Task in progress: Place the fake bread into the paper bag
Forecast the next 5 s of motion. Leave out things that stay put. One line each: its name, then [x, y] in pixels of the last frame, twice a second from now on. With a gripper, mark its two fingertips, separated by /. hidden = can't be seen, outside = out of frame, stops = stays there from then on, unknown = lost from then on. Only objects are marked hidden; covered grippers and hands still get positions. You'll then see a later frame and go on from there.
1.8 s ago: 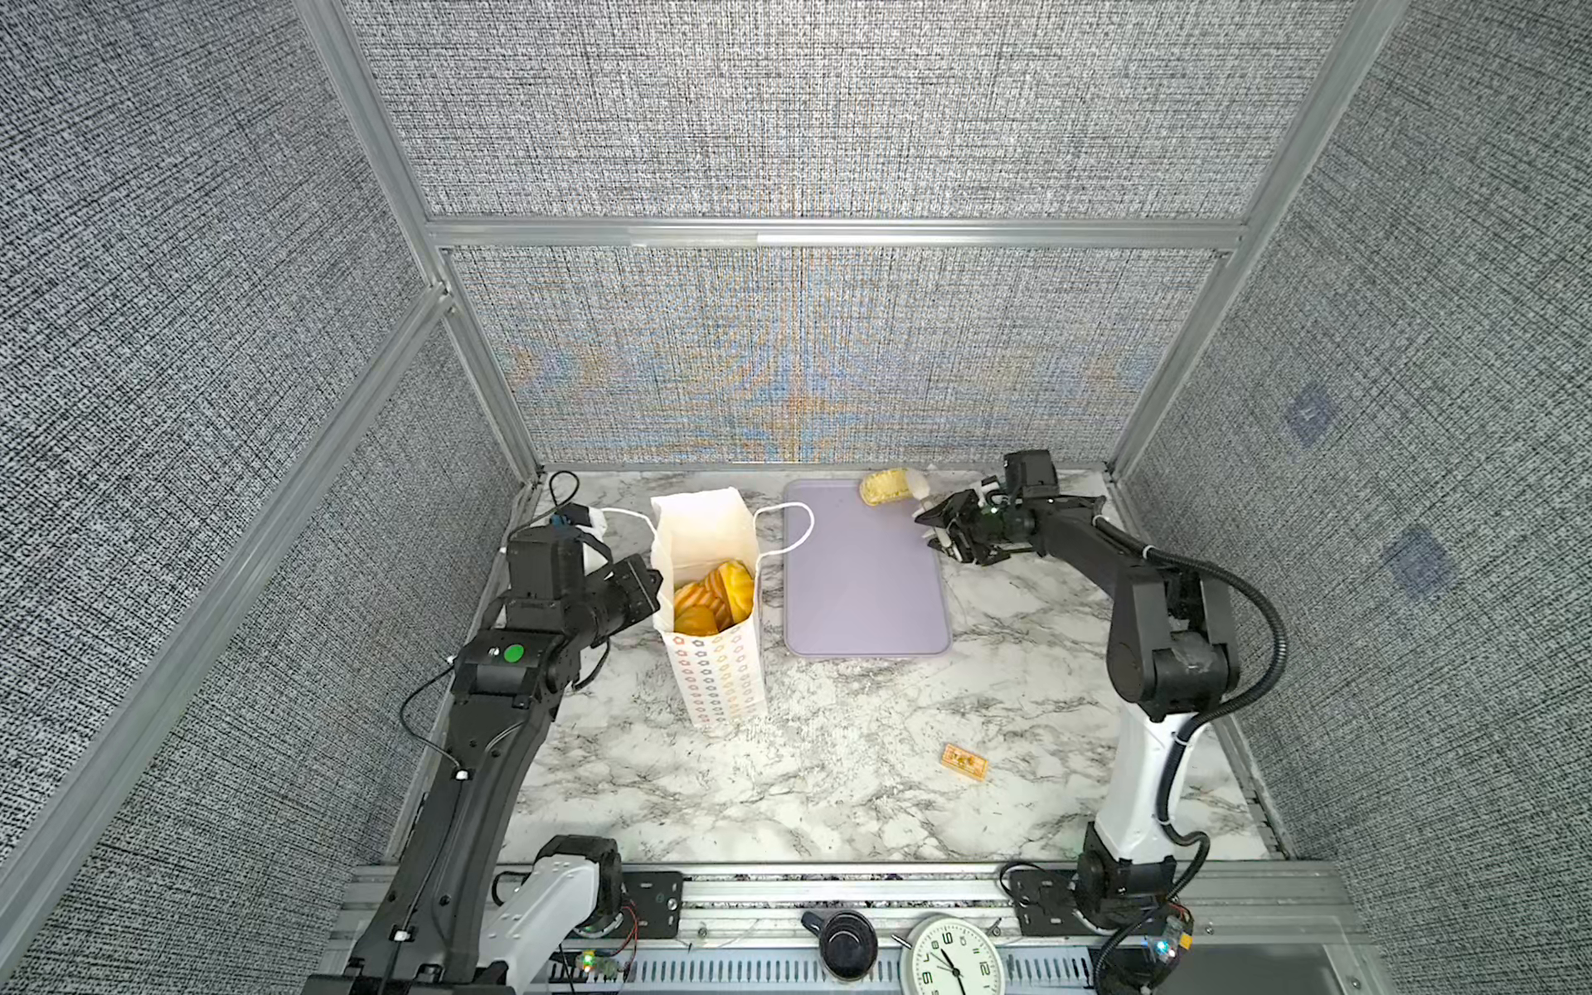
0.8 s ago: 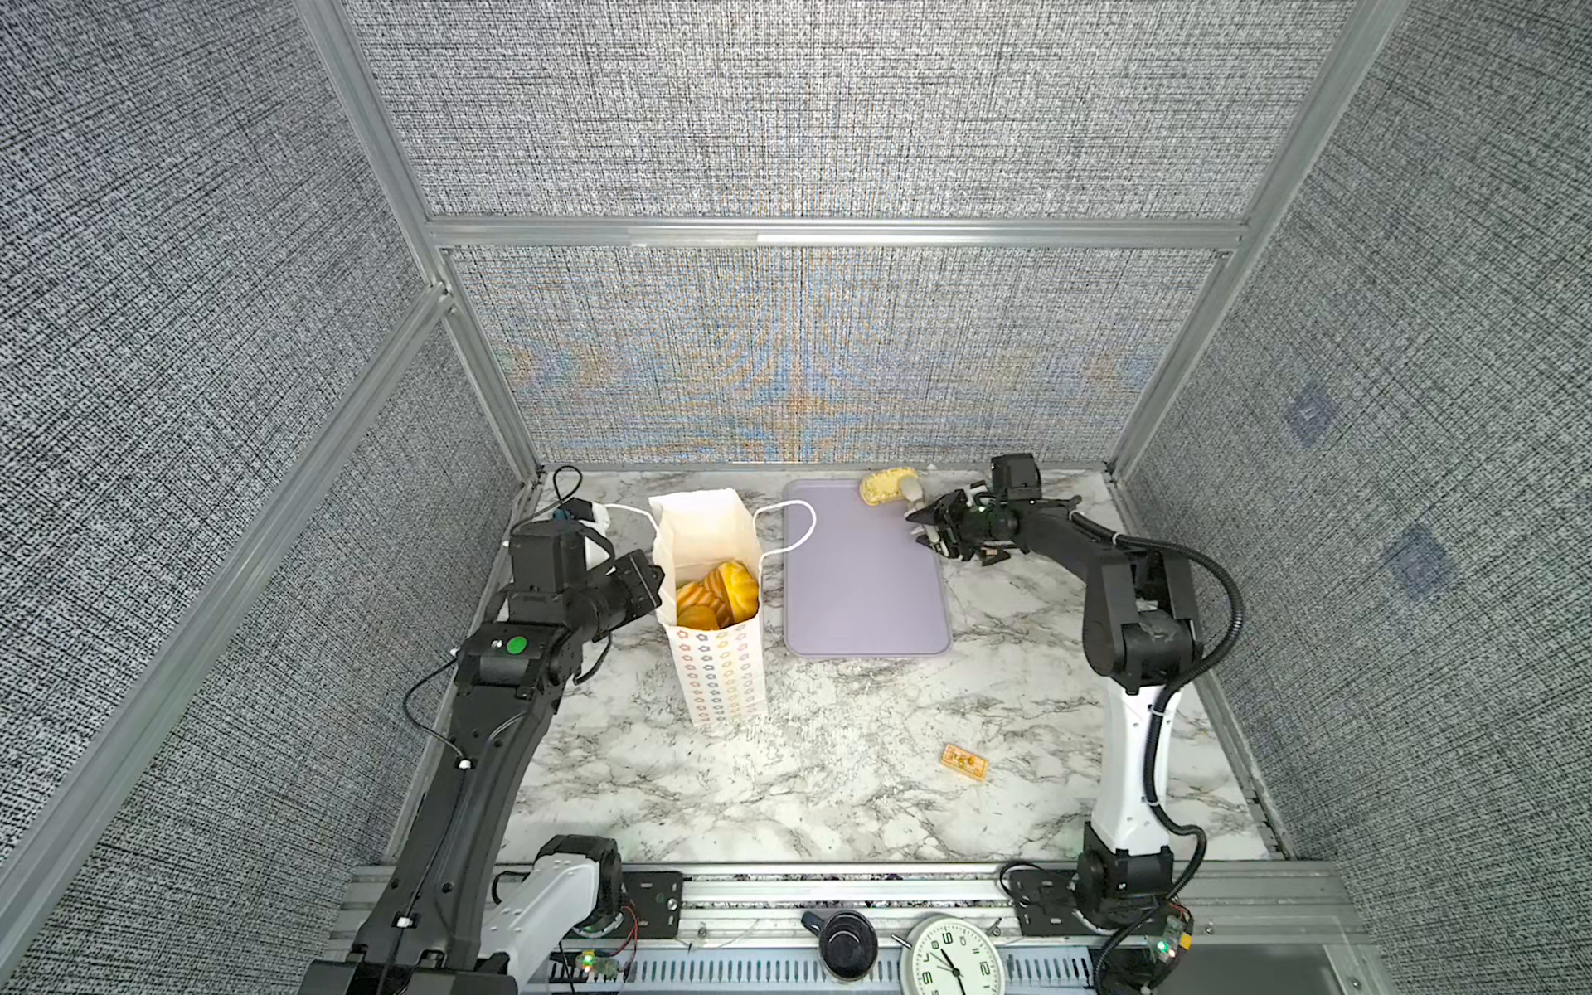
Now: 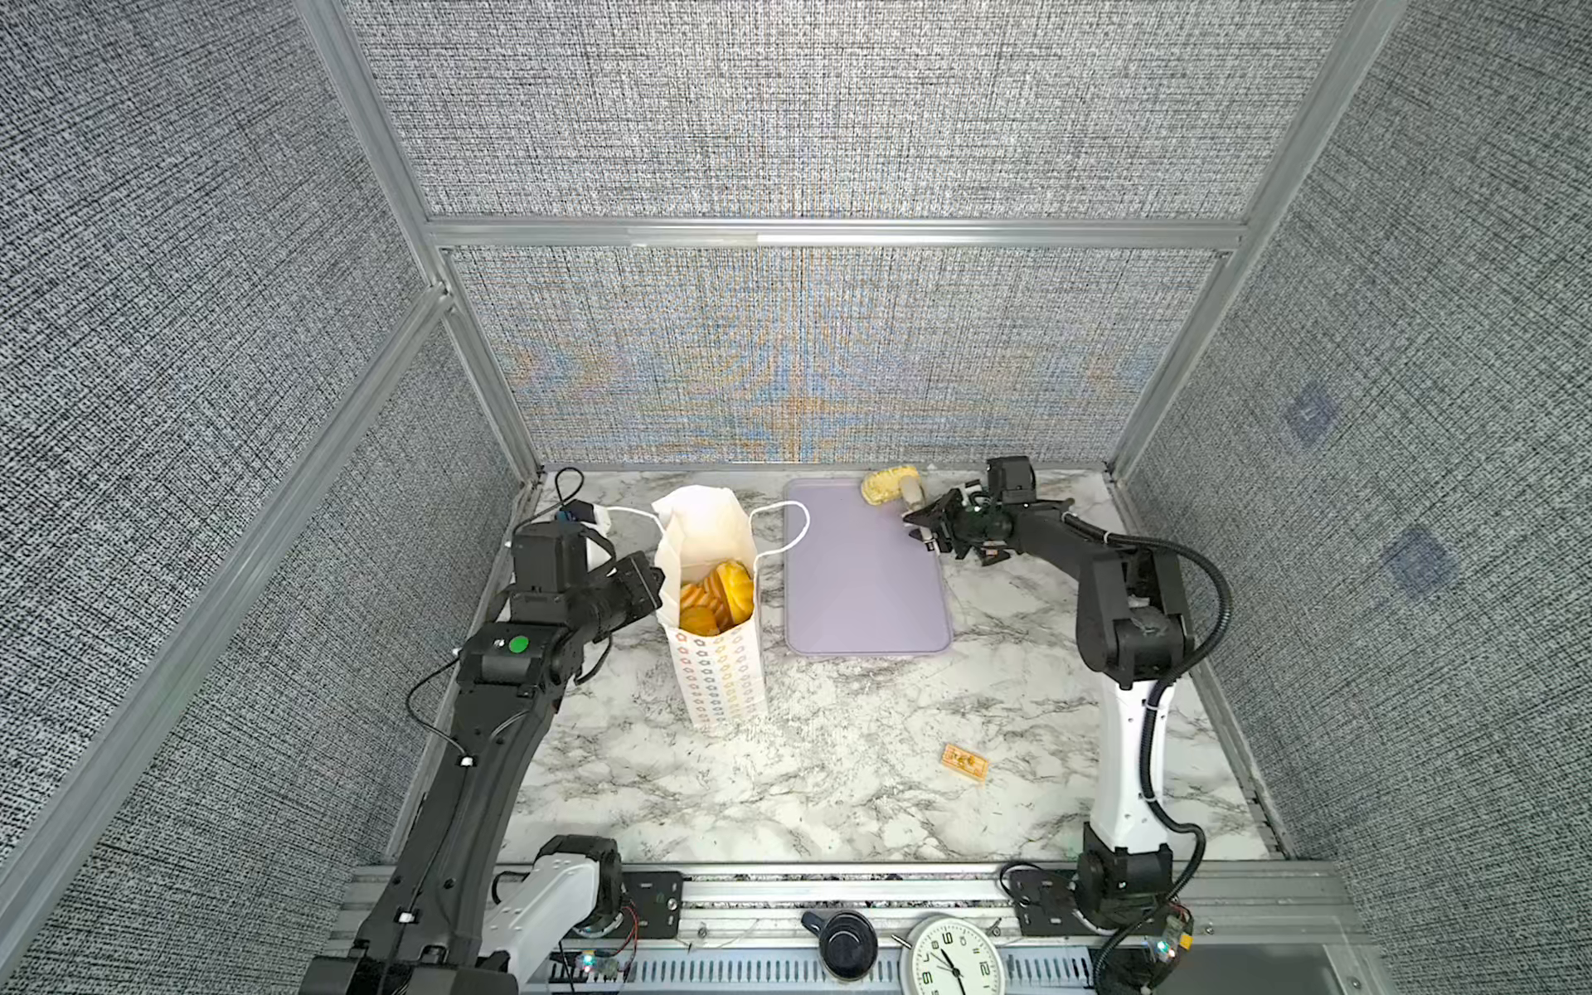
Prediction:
pale yellow fake bread: [888, 485] [892, 489] [896, 493] [903, 498] [913, 502] [917, 504] [910, 495] [900, 483] [893, 458] [877, 435] [831, 428]
white-tipped metal tongs: [928, 510] [932, 516] [936, 522] [943, 529] [952, 536] [958, 541] [955, 539] [948, 532] [946, 519] [935, 505] [902, 498]
robot's right gripper: [906, 519]/[911, 531] [912, 528]/[916, 539] [917, 533]/[922, 544] [926, 543]/[932, 553] [941, 558]/[950, 566] [945, 569]/[957, 574] [944, 564]/[958, 566] [939, 560]/[954, 560] [937, 549]/[953, 546] [929, 533]/[945, 529] [900, 530]/[915, 523]

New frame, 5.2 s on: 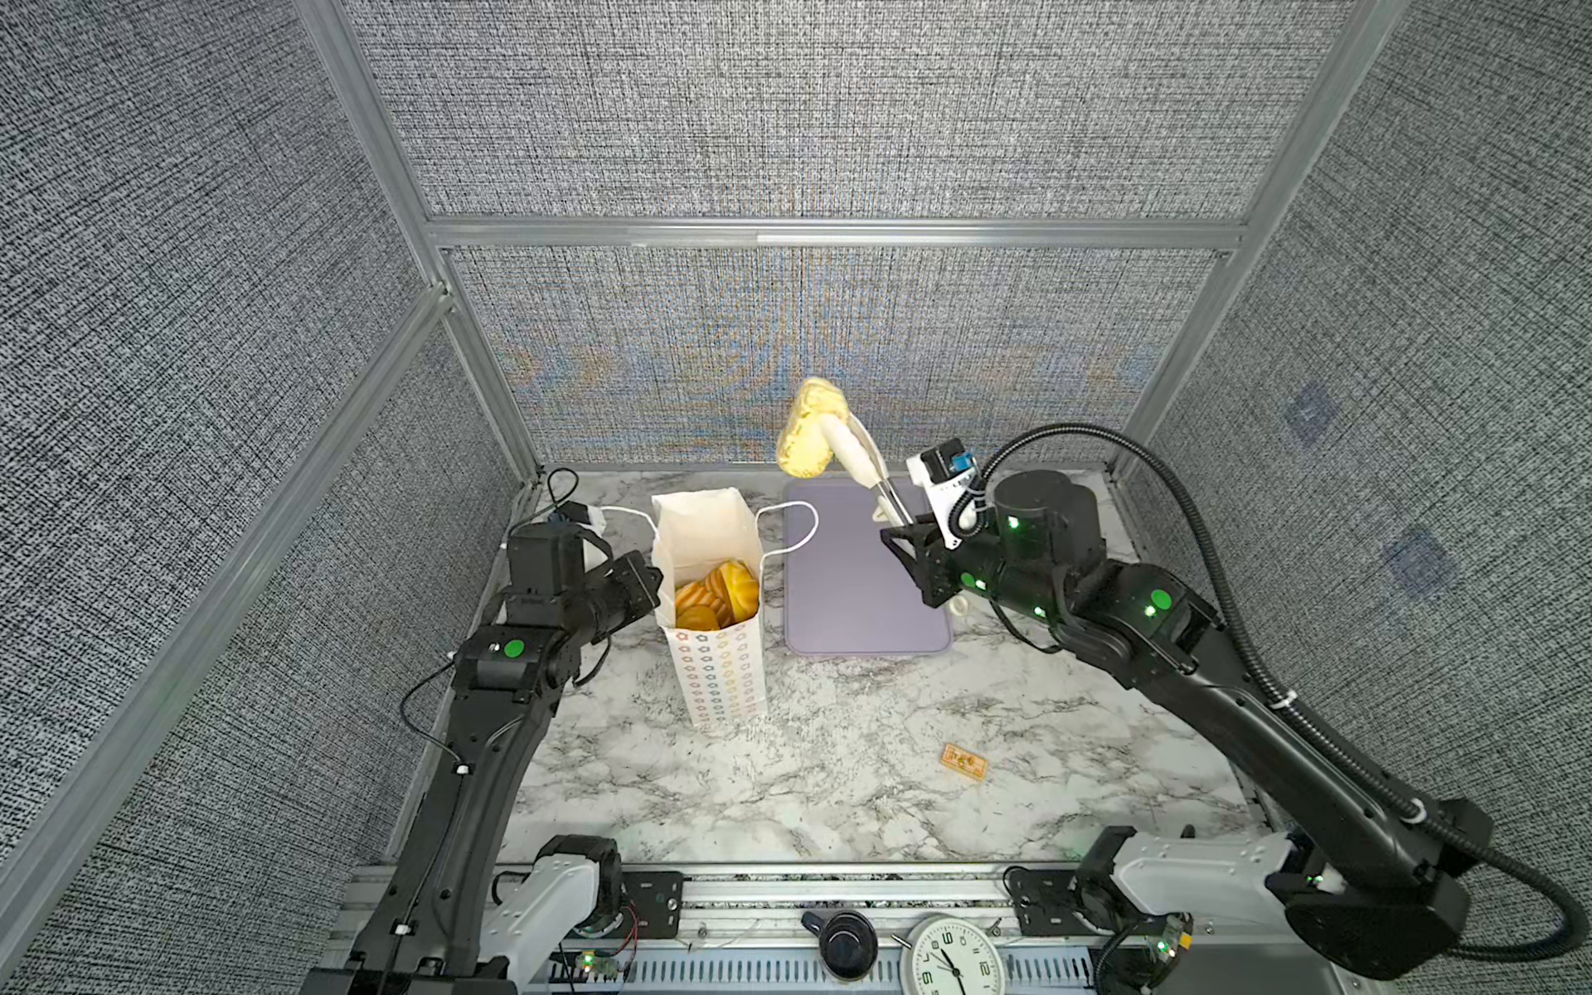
pale yellow fake bread: [811, 428] [754, 464] [713, 497] [710, 534] [716, 563] [734, 586] stops
white-tipped metal tongs: [888, 498] [839, 523] [802, 546] [796, 575] [799, 595] [803, 595] [803, 593] [817, 577] [870, 542] [971, 533] [1026, 574]
robot's left gripper: [658, 574]/[659, 574] [658, 574]/[659, 574] [657, 575]/[658, 575] [658, 575]/[658, 575] [657, 575]/[658, 575] [657, 575]/[657, 575] [652, 577]/[661, 572] [630, 577]/[668, 556] [567, 561]/[619, 540] [487, 602]/[542, 568] [528, 659]/[567, 620]
robot's right gripper: [884, 533]/[899, 524] [836, 559]/[850, 546] [811, 579]/[825, 565] [806, 607]/[819, 592] [813, 630]/[828, 611] [813, 634]/[835, 609] [814, 630]/[837, 604] [820, 620]/[844, 595] [868, 580]/[897, 561] [958, 561]/[989, 556] [1005, 604]/[1034, 609]

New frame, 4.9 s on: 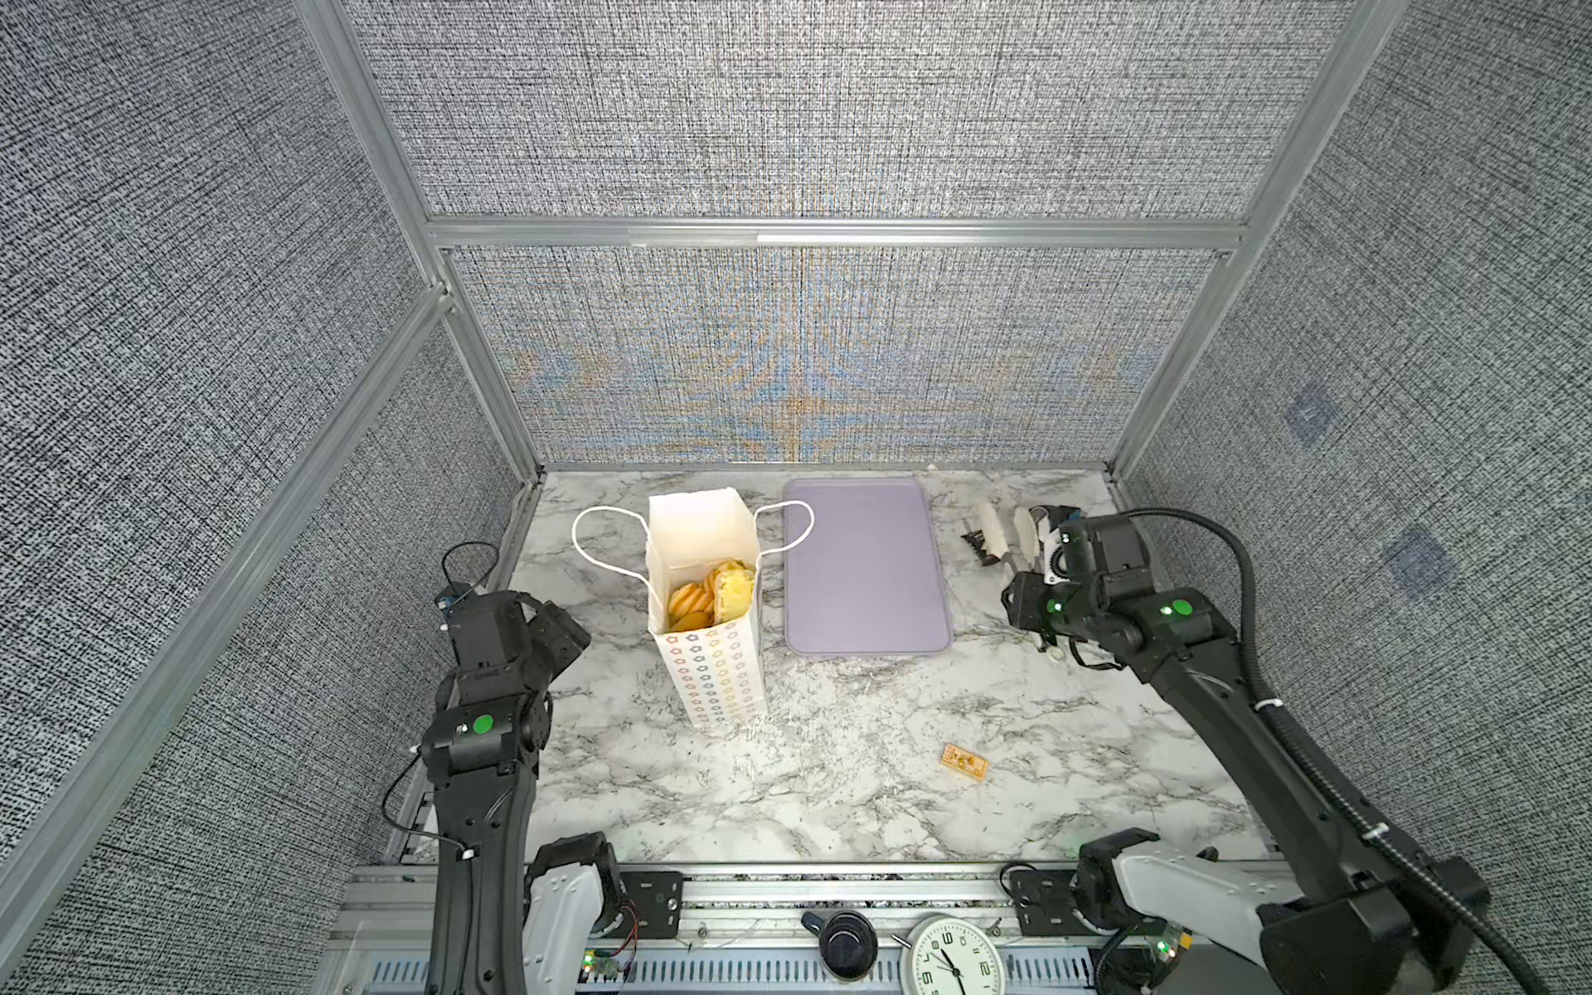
white-tipped metal tongs: [1025, 567] [1032, 617] [1022, 637] [1020, 648] stops
robot's left gripper: [522, 654]/[563, 615] [554, 667]/[587, 629] [562, 661]/[594, 623] [562, 657]/[595, 620] [560, 646]/[593, 610] [542, 629]/[581, 587] [509, 620]/[560, 577] [522, 643]/[579, 612] [571, 617]/[632, 604] stops
robot's right gripper: [1003, 595]/[1033, 599] [1006, 644]/[1034, 650] [1002, 660]/[1032, 665] [1001, 671]/[1040, 678] [999, 675]/[1049, 686] [1015, 646]/[1072, 660] [1046, 591]/[1115, 607] [1040, 615]/[1107, 625] [1009, 623]/[1071, 627] [1005, 598]/[1067, 601] [1005, 600]/[1067, 603]

